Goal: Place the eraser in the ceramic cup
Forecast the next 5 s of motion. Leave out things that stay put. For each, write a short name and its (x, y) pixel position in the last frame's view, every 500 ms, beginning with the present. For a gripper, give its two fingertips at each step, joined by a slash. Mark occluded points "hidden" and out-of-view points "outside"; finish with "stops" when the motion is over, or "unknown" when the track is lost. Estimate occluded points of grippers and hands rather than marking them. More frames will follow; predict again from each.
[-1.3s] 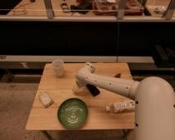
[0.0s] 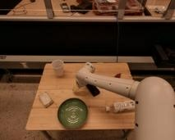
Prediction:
black rectangular eraser: (93, 89) (93, 89) (93, 89) (93, 89) (93, 89) (93, 89) (93, 89) (93, 89) (92, 89) (91, 89) (89, 79)
robot's right gripper: (86, 82)/(74, 91) (86, 82)/(74, 91) (86, 82)/(74, 91) (86, 82)/(74, 91) (86, 75)/(74, 83) (93, 76)/(81, 82) (99, 80)/(86, 86) (99, 80)/(86, 87) (97, 83)/(85, 91) (94, 88)/(88, 91) (89, 80)/(88, 80)

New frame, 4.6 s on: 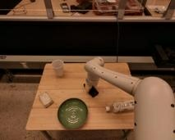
black rectangular eraser: (91, 89) (88, 76) (84, 69) (80, 64) (76, 58) (71, 55) (64, 56) (59, 59) (57, 61) stops
robot's right gripper: (92, 88)/(88, 91) (88, 77)/(87, 78) (78, 70)/(78, 71) (78, 70)/(78, 70) (74, 58)/(73, 59) (68, 57)/(67, 58) (62, 57)/(61, 58) (58, 60)/(58, 61) (58, 63)/(57, 63) (57, 62)/(56, 63) (59, 61)/(53, 66)

